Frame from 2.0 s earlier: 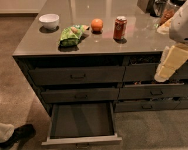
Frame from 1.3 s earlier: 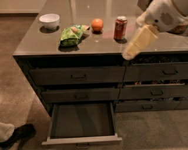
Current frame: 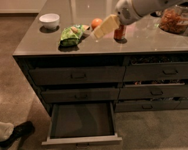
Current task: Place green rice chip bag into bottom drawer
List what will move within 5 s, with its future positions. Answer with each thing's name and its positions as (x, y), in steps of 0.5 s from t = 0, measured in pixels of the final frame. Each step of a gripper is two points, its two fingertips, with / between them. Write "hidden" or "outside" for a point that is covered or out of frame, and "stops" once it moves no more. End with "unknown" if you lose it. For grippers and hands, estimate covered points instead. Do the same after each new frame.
green rice chip bag: (72, 35) (72, 35) (72, 35) (72, 35) (72, 35) (69, 36) (65, 36) (61, 36) (62, 36) (67, 36) (73, 39)
robot gripper with yellow fingers: (94, 38)/(105, 21) (79, 33)/(90, 21) (66, 37)/(77, 25) (65, 44)/(74, 30) (63, 46)/(73, 31) (59, 47)/(68, 34) (58, 46)/(64, 36) (58, 45)/(62, 37) (61, 44)/(64, 38) (70, 44)/(71, 38) (80, 47)/(80, 40)

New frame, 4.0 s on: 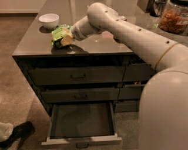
green rice chip bag: (62, 36) (67, 36) (73, 39) (79, 44) (82, 51) (85, 59) (87, 66) (89, 78) (88, 96) (84, 112) (80, 116)
robot gripper with yellow fingers: (61, 44)/(64, 38) (70, 44)/(71, 38) (80, 47)/(80, 40) (90, 51)/(89, 43) (95, 57)/(94, 48) (98, 66)/(97, 56) (101, 74)/(100, 64) (103, 86)/(101, 76) (100, 103)/(97, 93) (94, 118)/(91, 109) (89, 122)/(87, 114)

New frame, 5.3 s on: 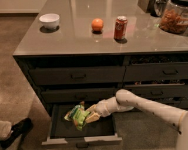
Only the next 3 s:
green rice chip bag: (77, 116) (71, 117) (67, 118) (69, 119) (71, 119) stops
robot gripper with yellow fingers: (86, 121)/(84, 113) (78, 120)/(77, 114) (72, 120)/(72, 114) (72, 120)/(72, 115) (75, 120)/(75, 115) (75, 121)/(75, 116) (76, 122)/(75, 115)

